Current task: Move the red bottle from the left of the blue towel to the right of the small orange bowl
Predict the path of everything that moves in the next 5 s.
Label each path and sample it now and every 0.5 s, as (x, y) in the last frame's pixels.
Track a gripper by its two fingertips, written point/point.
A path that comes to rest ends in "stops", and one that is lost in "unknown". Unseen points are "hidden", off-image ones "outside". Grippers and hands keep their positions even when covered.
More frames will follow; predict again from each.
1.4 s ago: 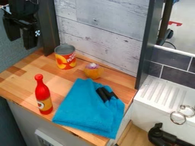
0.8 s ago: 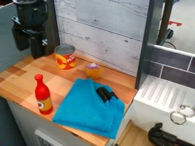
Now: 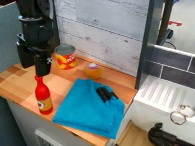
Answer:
red bottle with yellow label: (43, 96) (43, 96) (43, 96) (43, 96) (65, 73) (96, 61) (109, 61) (113, 65) (116, 69) (118, 71) (119, 71)
black robot gripper: (28, 66)/(43, 75) (28, 75)/(42, 84) (29, 79)/(41, 86) (32, 81)/(40, 85) (55, 58)/(61, 62) (86, 47)/(91, 50) (98, 49)/(104, 52) (105, 52)/(111, 55) (110, 56)/(115, 58) (109, 55)/(117, 59) (105, 51)/(116, 59)

